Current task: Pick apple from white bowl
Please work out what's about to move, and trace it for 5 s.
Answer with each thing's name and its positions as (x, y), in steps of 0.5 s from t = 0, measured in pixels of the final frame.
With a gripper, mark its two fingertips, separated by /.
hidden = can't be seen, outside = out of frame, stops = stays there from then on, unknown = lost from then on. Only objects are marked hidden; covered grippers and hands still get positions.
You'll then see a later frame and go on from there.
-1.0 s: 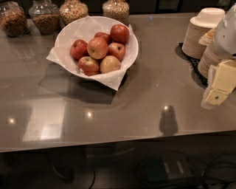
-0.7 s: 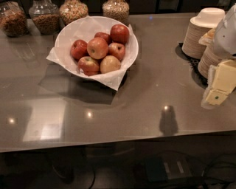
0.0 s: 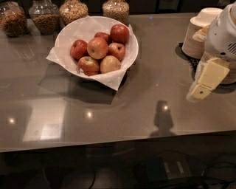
robot gripper: (190, 99)/(193, 37) (164, 84)/(177, 28) (145, 74)/(160, 20) (126, 70)/(139, 19) (117, 69)/(128, 18) (113, 69)/(122, 18) (109, 68)/(117, 17) (104, 62)/(112, 22) (100, 58)/(109, 23) (97, 59)/(106, 24) (91, 61)/(101, 28)

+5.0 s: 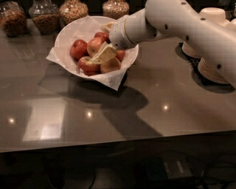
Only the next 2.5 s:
red-yellow apple: (98, 48) (98, 48) (98, 48) (98, 48) (98, 48) (96, 43)
robot gripper: (91, 61)/(101, 28) (88, 63)/(98, 32) (89, 60)/(96, 35) (90, 58)/(96, 37) (90, 58)/(96, 37) (88, 54)/(94, 31)

